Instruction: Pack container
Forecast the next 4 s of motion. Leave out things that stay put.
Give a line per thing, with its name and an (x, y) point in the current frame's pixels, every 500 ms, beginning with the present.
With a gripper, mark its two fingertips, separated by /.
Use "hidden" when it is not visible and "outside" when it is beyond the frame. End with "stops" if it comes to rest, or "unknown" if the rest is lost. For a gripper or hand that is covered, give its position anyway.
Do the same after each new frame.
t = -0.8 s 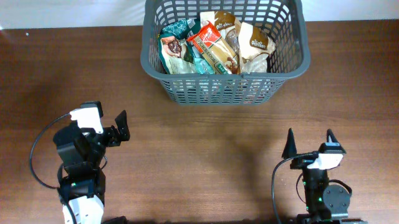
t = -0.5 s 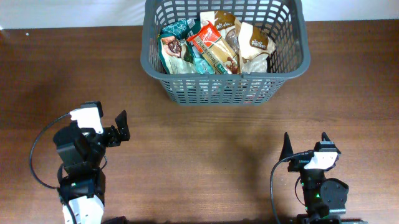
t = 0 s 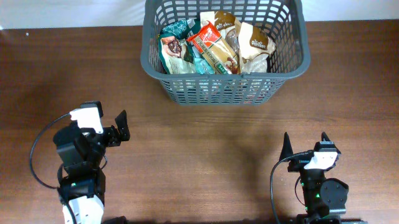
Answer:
robot's left gripper: (93, 116)/(124, 113) (93, 116)/(124, 113) (84, 97)/(121, 98) (92, 106)/(133, 113) (105, 125)/(140, 131) (115, 140)/(145, 139) stops

